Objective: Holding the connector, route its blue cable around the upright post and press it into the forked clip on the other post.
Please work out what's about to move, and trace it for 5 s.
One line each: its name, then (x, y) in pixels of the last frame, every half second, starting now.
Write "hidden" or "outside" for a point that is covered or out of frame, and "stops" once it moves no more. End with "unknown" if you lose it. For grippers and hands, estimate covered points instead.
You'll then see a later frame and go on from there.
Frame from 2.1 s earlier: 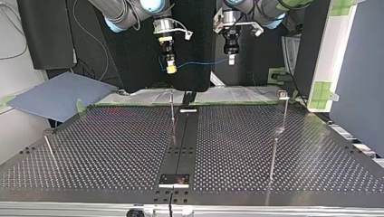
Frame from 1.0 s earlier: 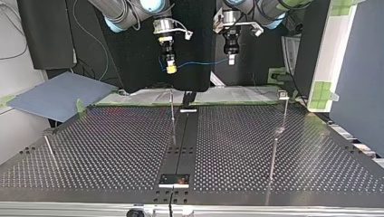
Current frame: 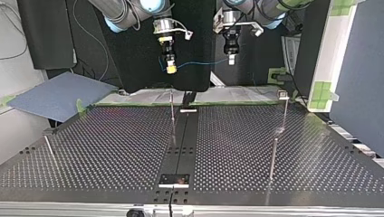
blue cable with connector: (204, 64) (204, 64) (204, 64) (204, 63) (205, 63) (206, 61) (208, 61) (211, 63) (214, 66) (219, 79) (222, 94)
robot's left gripper: (231, 63) (231, 63) (231, 63) (231, 63) (231, 63) (231, 63) (236, 58) (242, 58) (248, 65) (262, 82) (273, 92)
robot's right gripper: (172, 69) (172, 69) (172, 69) (172, 69) (172, 68) (174, 63) (174, 63) (174, 63) (176, 73) (167, 82) (159, 92)

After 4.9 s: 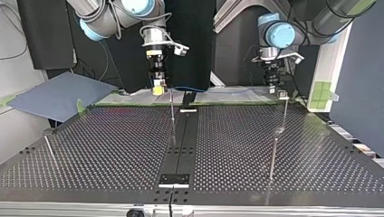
blue cable with connector: (222, 92) (223, 102) (235, 125) (244, 129) (253, 132) (257, 138) (260, 145) (263, 152) (262, 153) (256, 155) (250, 158)
robot's left gripper: (272, 91) (277, 97) (285, 109) (301, 123) (311, 134) (317, 147) (314, 155) (317, 160) (309, 162) (304, 163) (295, 163)
robot's right gripper: (160, 90) (156, 96) (160, 97) (164, 104) (169, 112) (183, 116) (184, 132) (182, 148) (182, 145) (175, 146) (166, 148)

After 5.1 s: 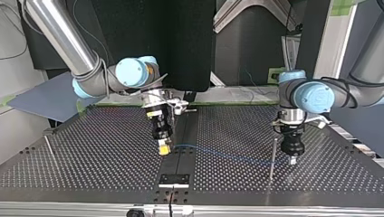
blue cable with connector: (249, 159) (248, 160) (246, 158) (243, 151) (239, 144) (236, 139) (234, 133) (233, 129) (233, 126) stops
robot's left gripper: (294, 162) (290, 161) (290, 160) (288, 159) (283, 156) (281, 156) (279, 155) stops
robot's right gripper: (166, 147) (170, 141) (169, 132) (160, 120) (153, 108) (143, 95) (135, 85) (135, 73) (138, 67) (141, 65) (144, 72)

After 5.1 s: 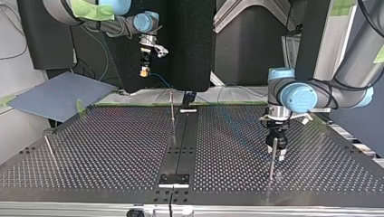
blue cable with connector: (232, 125) (231, 123) (227, 119) (226, 113) (227, 111) (229, 110) (230, 109) (229, 108) stops
robot's right gripper: (145, 73) (148, 67) (151, 58) (151, 51) (151, 58) (149, 65) (144, 71) (137, 71) (127, 81) (121, 89) (127, 90)

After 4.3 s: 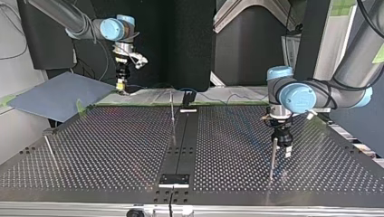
robot's left gripper: (283, 151) (283, 151) (283, 151) (283, 151) (281, 147) (286, 131) (310, 139) (320, 145) (323, 144) (303, 131) (303, 123)
robot's right gripper: (122, 85) (124, 92) (131, 86) (132, 83) (131, 83) (131, 83) (134, 82) stops

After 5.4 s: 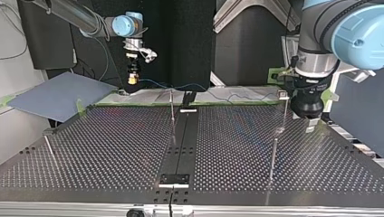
robot's left gripper: (305, 123) (307, 125) (282, 120) (258, 112) (248, 116) (260, 124) (263, 130) (258, 135) (260, 142) (263, 148) (262, 147)

